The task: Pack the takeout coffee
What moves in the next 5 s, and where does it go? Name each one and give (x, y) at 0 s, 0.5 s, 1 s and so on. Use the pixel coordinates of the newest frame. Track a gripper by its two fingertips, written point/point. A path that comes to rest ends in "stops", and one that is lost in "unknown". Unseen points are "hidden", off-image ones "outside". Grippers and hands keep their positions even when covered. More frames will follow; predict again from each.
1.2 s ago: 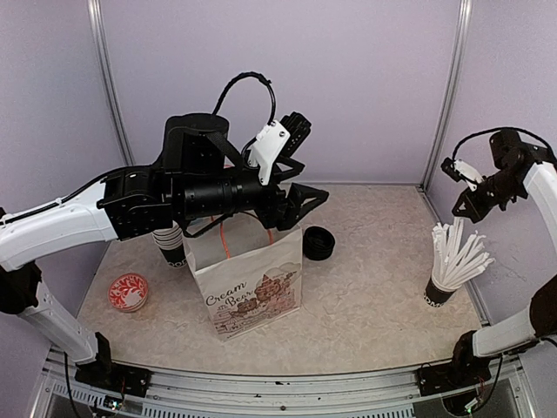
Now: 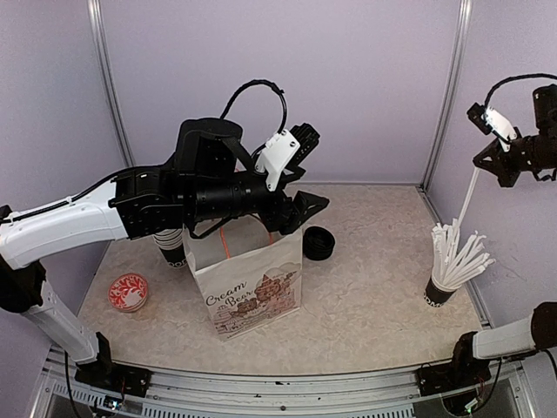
thin white wrapped straw: (464, 206) (450, 161) (397, 141) (318, 164) (246, 226) hidden hidden hidden hidden hidden hidden
robot's left gripper: (303, 174)/(326, 202) (292, 159)/(317, 185) (224, 121)/(256, 135) (194, 130)/(227, 140) (165, 131)/(197, 138) (172, 145)/(204, 154) (174, 142)/(206, 151) (183, 145)/(215, 156) (185, 151)/(217, 162) stops
robot's right gripper: (476, 161)/(476, 161) (482, 128)/(482, 128) (439, 89)/(439, 89) (341, 107)/(341, 107) (245, 173)/(245, 173) (245, 197)/(241, 188) (358, 170)/(360, 159) (447, 185)/(453, 179) (453, 208)/(459, 202) (452, 226)/(457, 220) (449, 230)/(450, 228)

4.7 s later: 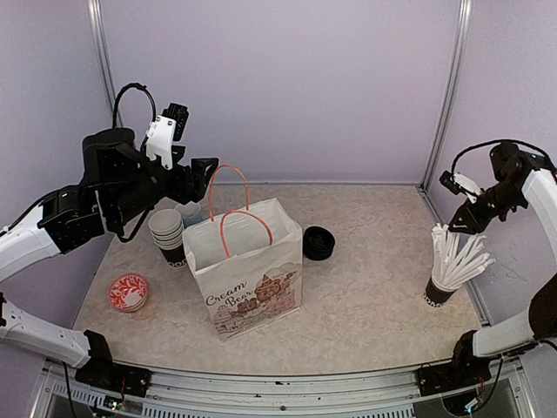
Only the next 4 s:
wide white wrapped straw: (446, 261) (448, 248) (456, 226) (442, 175) (377, 156) (273, 181) (231, 242) hidden hidden
robot's left gripper: (184, 150)/(216, 162) (185, 150)/(217, 162) (199, 156)/(230, 170) (200, 151)/(231, 164) (187, 138)/(219, 148) (182, 138)/(214, 147) (172, 139)/(204, 146) (167, 146)/(204, 155) (137, 144)/(175, 142)
robot's right gripper: (450, 228)/(455, 223) (450, 224)/(450, 224) (468, 182)/(468, 182) (466, 131)/(466, 131) (413, 110)/(413, 110) (304, 119)/(304, 119) (225, 200)/(222, 193) (284, 186)/(282, 164) (379, 149)/(405, 131)

